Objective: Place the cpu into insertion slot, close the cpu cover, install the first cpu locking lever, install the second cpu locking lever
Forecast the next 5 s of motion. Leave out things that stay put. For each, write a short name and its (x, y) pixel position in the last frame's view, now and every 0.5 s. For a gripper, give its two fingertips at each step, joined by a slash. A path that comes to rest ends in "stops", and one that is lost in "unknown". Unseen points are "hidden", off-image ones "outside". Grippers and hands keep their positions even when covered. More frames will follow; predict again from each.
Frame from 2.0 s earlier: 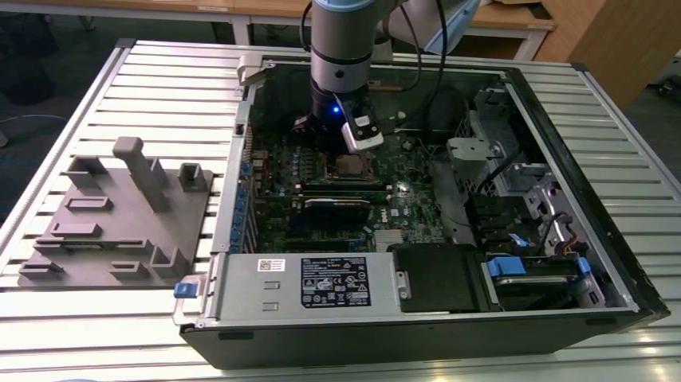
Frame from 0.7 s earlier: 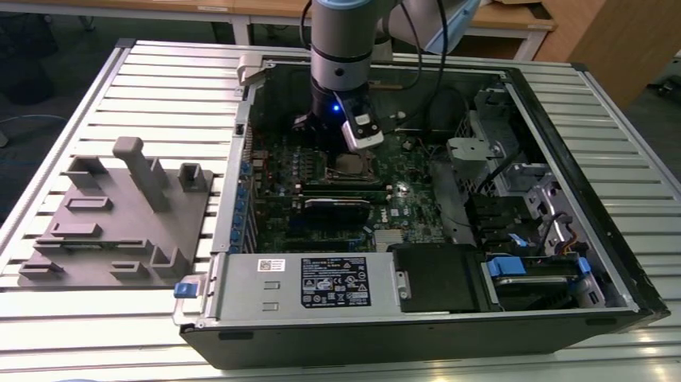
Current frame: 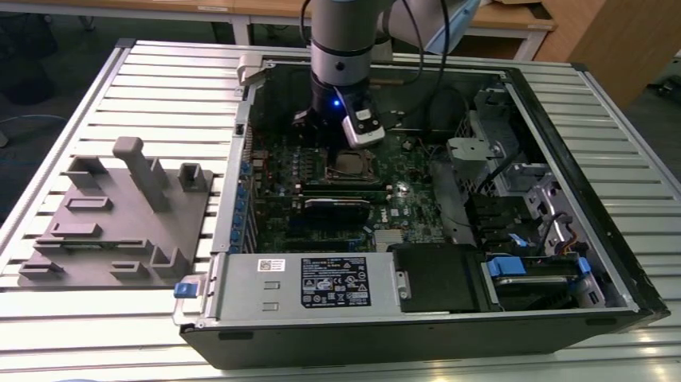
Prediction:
gripper: (332, 163)/(331, 163) (332, 161)/(331, 161) (332, 161)/(331, 161) (337, 161)/(337, 161) (346, 161)/(346, 161) stops

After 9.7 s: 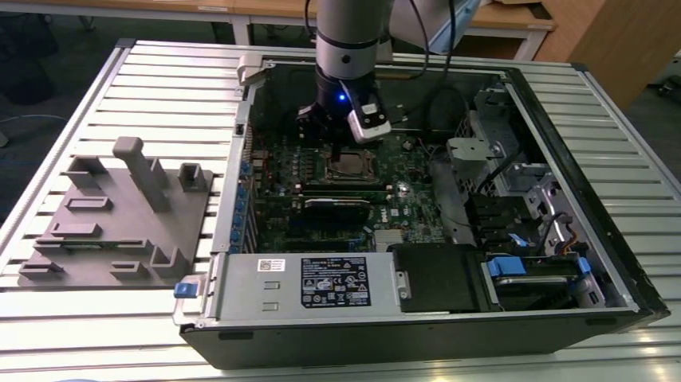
gripper: (336, 160)/(336, 160) (334, 160)/(334, 160) (334, 160)/(333, 160) (333, 160)/(333, 160) (331, 160)/(331, 160) (328, 160)/(328, 160) (325, 160)/(325, 160) (324, 160)/(324, 160) stops

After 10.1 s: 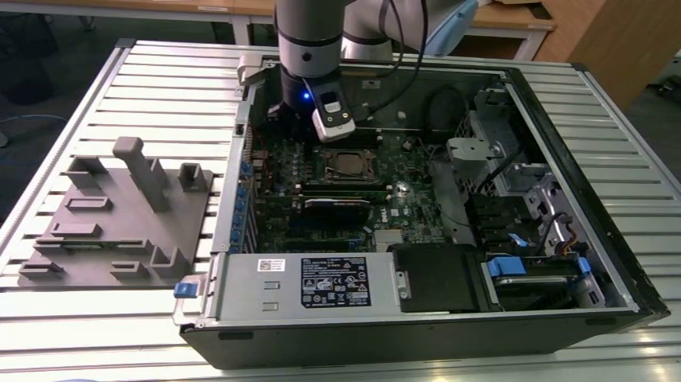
thin metal cpu locking lever: (314, 139) (314, 139) (314, 139) (314, 139) (318, 137) (321, 135) (321, 135) (323, 134) (325, 134) (327, 134) (331, 135)
gripper: (309, 159)/(309, 159) (309, 157)/(309, 157) (309, 154)/(309, 154) (309, 152)/(309, 152) (309, 147)/(309, 147) (309, 143)/(309, 143) (309, 135)/(309, 135) (309, 129)/(309, 129) (312, 129)/(311, 129) (318, 129)/(318, 129) (326, 129)/(326, 129)

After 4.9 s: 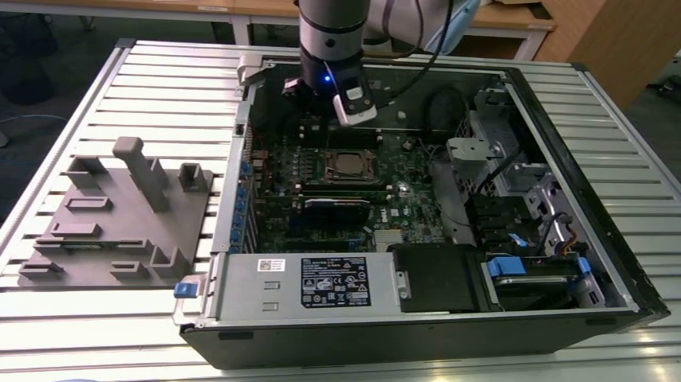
thin metal cpu locking lever: (329, 134) (340, 139) (345, 141) stops
gripper: (324, 129)/(324, 129) (333, 130)/(332, 130) (338, 130)/(337, 130) (338, 130)/(338, 130) (338, 131)/(338, 131) (339, 134)/(339, 133) (344, 136)/(344, 136) stops

